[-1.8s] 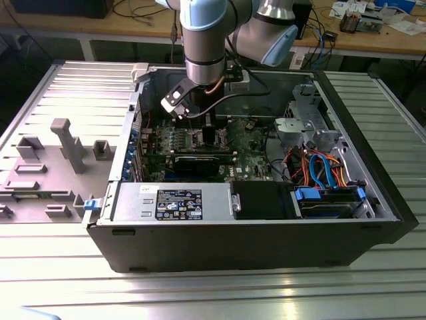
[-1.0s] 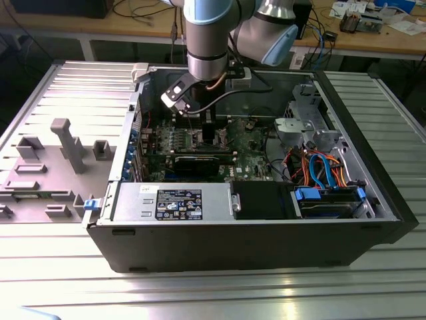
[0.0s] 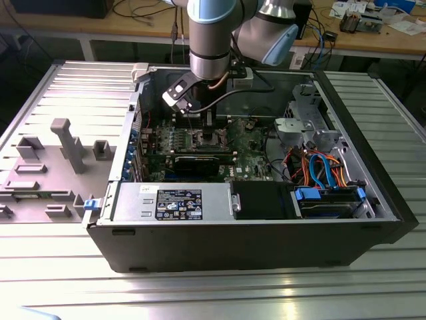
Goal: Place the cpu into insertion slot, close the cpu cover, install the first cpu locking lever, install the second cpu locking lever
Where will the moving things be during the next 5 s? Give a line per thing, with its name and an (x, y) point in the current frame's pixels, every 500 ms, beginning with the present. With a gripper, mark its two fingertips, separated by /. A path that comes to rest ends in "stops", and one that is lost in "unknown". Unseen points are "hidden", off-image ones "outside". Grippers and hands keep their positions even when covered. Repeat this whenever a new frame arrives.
gripper: (207, 138)/(207, 133) (207, 136)/(207, 135) (207, 136)/(207, 135) (207, 135)/(207, 135) (208, 135)/(208, 134) (208, 135)/(208, 134) (208, 135)/(208, 134) (208, 134)/(208, 134) (209, 131)/(209, 131) stops

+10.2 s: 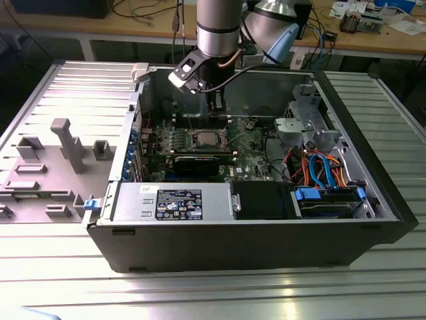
gripper: (212, 121)/(212, 121) (212, 119)/(212, 119) (212, 119)/(212, 119) (212, 119)/(212, 119) (213, 119)/(213, 118) (219, 119)/(219, 119) (225, 119)/(225, 119) (227, 119)/(227, 119) stops

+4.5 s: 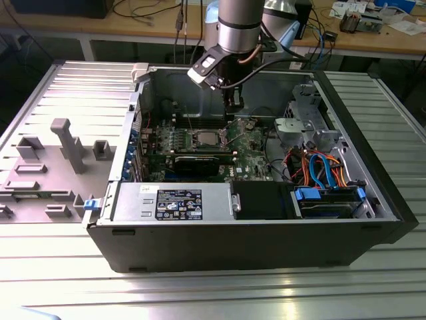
gripper: (228, 119)/(227, 119) (229, 119)/(229, 119) (235, 120)/(235, 120) (236, 120)/(236, 120) (236, 120)/(236, 120) (238, 120)/(238, 120) (242, 121)/(242, 121) stops

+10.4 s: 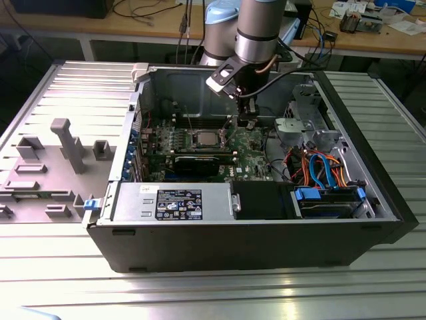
gripper: (241, 125)/(241, 125) (241, 125)/(241, 125) (240, 125)/(240, 125) (239, 125)/(239, 125) (237, 125)/(237, 125) (236, 125)/(236, 125) (234, 125)/(234, 125) stops

